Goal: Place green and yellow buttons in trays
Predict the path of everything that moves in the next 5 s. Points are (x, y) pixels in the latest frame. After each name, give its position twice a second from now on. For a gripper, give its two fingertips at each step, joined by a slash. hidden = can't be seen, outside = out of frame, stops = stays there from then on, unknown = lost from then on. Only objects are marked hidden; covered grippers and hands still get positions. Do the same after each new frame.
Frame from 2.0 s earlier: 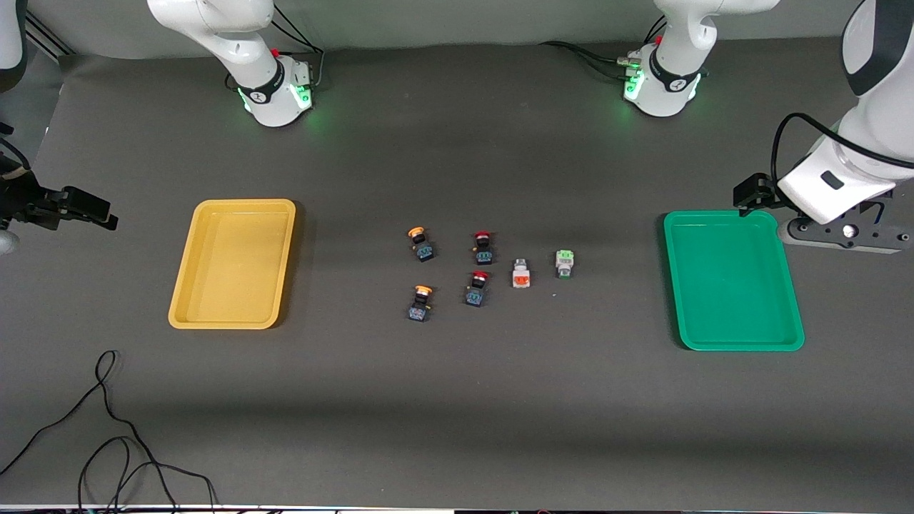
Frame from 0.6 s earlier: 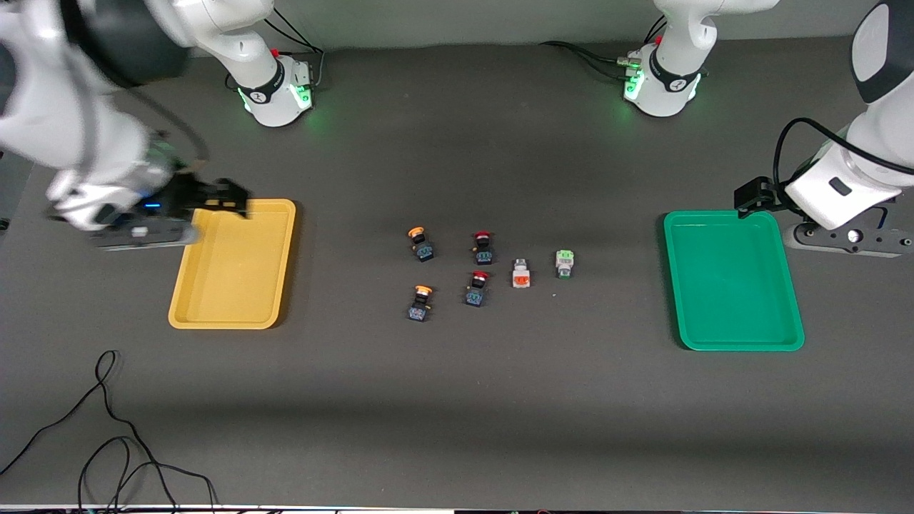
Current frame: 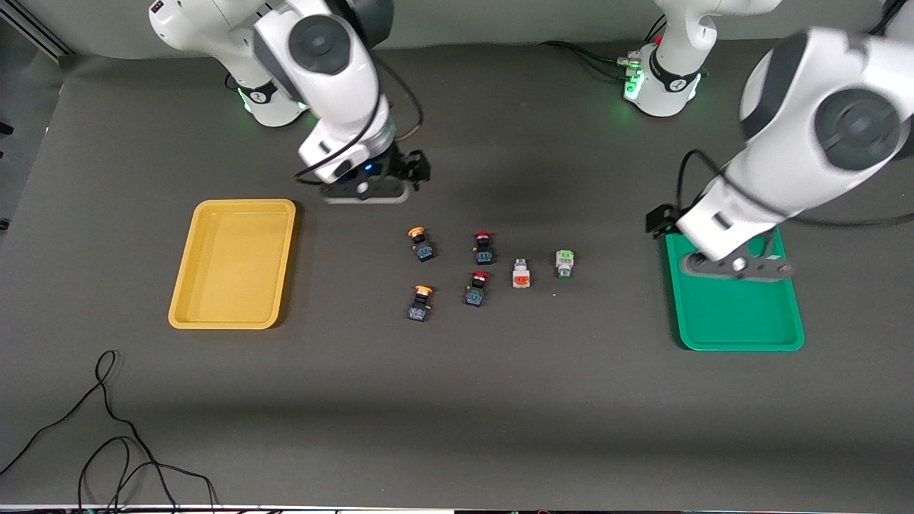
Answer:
yellow-capped black button: (421, 244) (421, 244) (422, 245) (422, 247) (423, 248) hidden (222, 270) (212, 272) (206, 275) (214, 278) (214, 278)
white and green button: (564, 263) (564, 263) hidden hidden hidden hidden hidden hidden (771, 292) stops
robot's left gripper: (660, 233)/(716, 237) (595, 248)/(641, 252) (553, 252)/(590, 259) (540, 256)/(574, 263) (550, 261)/(566, 264) (606, 251)/(625, 252) (733, 266)/(755, 266) (775, 286)/(795, 287) (758, 288)/(776, 290) (751, 286)/(768, 286) (752, 289)/(769, 289)
robot's right gripper: (364, 189)/(411, 189) (378, 213)/(421, 213) (398, 242)/(434, 238) (411, 249)/(435, 246) (411, 250)/(429, 249) (359, 253)/(380, 254) (211, 265)/(232, 267) (171, 265)/(188, 265) (202, 274)/(217, 274) (196, 285)/(228, 283) (169, 302)/(209, 298)

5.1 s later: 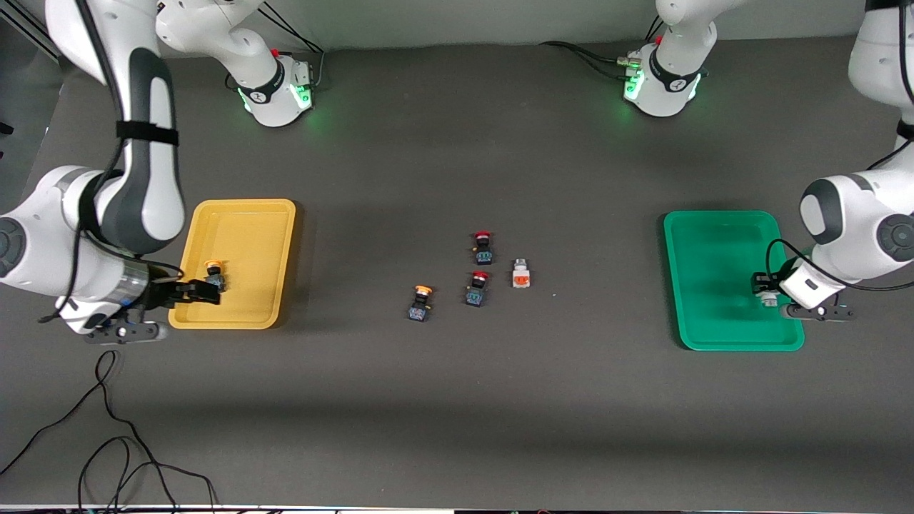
yellow-capped black button: (420, 303) (420, 303) (420, 303) (420, 303) (420, 304) (406, 308) (331, 295) (255, 282) (235, 273) (250, 267) (254, 267)
white and orange button: (521, 274) (521, 274) (521, 274) (521, 274) hidden hidden hidden hidden hidden hidden (760, 284)
robot's left gripper: (756, 290)/(774, 291) (765, 281)/(810, 285) (698, 273)/(746, 277) (565, 267)/(610, 269) (515, 278)/(554, 280) (506, 275)/(543, 278) (508, 278)/(537, 280) (517, 283)/(533, 284) (565, 287)/(583, 286) (691, 279)/(713, 279) (749, 284)/(769, 285)
robot's right gripper: (176, 303)/(218, 300) (316, 293)/(358, 300) (386, 291)/(422, 307) (406, 296)/(440, 309) (411, 304)/(428, 309) (406, 309)/(421, 312) (370, 290)/(387, 292) (239, 280)/(258, 278) (219, 268)/(235, 265) (241, 266)/(256, 263) (224, 275)/(259, 265)

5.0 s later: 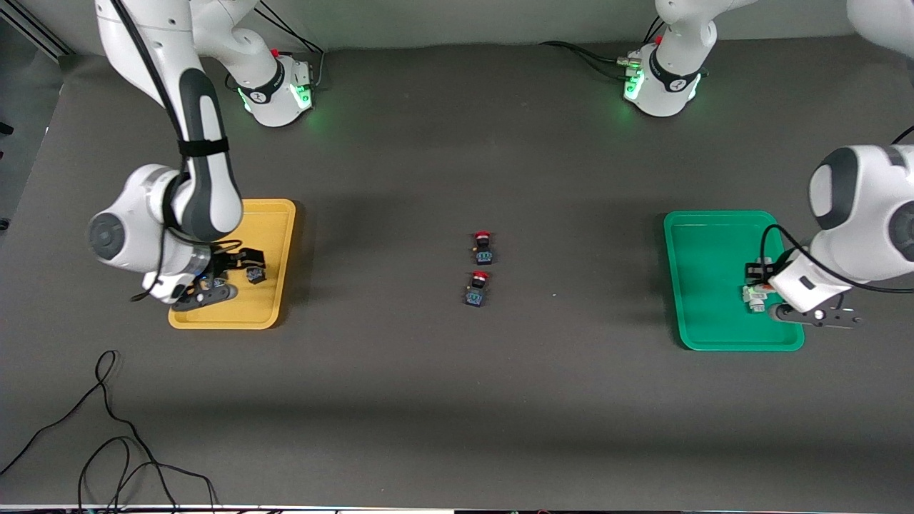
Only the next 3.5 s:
white and orange button: (761, 284) (730, 280) (720, 278) (711, 277) stops
robot's left gripper: (750, 283)/(771, 285) (719, 281)/(737, 283) (706, 279)/(723, 280) (698, 281)/(718, 281) (719, 277)/(761, 277) (757, 224)/(815, 227) (765, 206)/(827, 211) (753, 203)/(816, 208)
robot's right gripper: (226, 275)/(261, 265) (182, 269)/(224, 256) (139, 253)/(188, 241) (116, 234)/(168, 228) (88, 216)/(138, 212) (79, 211)/(130, 207) (79, 209)/(129, 208) (71, 209)/(123, 208)

